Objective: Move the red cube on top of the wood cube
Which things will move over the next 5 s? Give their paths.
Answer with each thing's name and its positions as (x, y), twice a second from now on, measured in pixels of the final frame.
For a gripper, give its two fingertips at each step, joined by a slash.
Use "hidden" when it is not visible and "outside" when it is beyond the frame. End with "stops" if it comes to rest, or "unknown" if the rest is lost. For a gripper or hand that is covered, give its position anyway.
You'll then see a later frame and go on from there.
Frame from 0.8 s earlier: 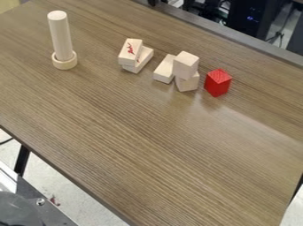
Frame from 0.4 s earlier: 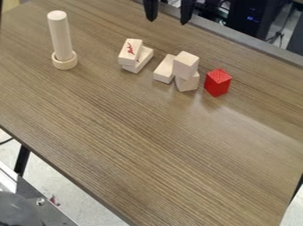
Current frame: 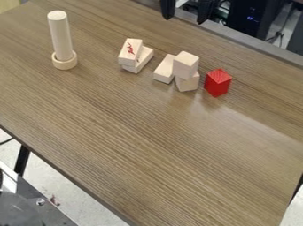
red cube: (218, 83) (218, 83) (218, 83) (218, 83) (218, 83) (217, 83) (217, 82) (217, 76) (214, 59) (210, 41) (191, 34)
wooden cube: (186, 65) (186, 65) (186, 65) (186, 65) (186, 65) (180, 67) stops
wooden cube: (187, 79) (187, 79) (187, 79) (187, 79) (187, 79) (182, 81) stops
black robot gripper: (168, 19)/(200, 24) (184, 31)/(214, 39) (200, 43)/(229, 55) (209, 55)/(236, 68) (205, 64)/(231, 78) (197, 78)/(222, 94) (198, 83)/(218, 95) (199, 78)/(218, 87) (195, 63)/(214, 70) (190, 46)/(210, 51) (170, 36)/(190, 44)

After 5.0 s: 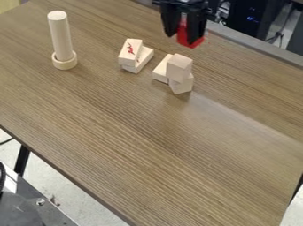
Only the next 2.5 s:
red cube: (191, 34) (185, 41) (191, 49) (196, 51) (193, 49) (191, 48)
black robot gripper: (170, 36)/(190, 44) (165, 42)/(185, 50) (172, 50)/(192, 59) (177, 52)/(196, 60) (174, 51)/(194, 59) (172, 50)/(192, 58)

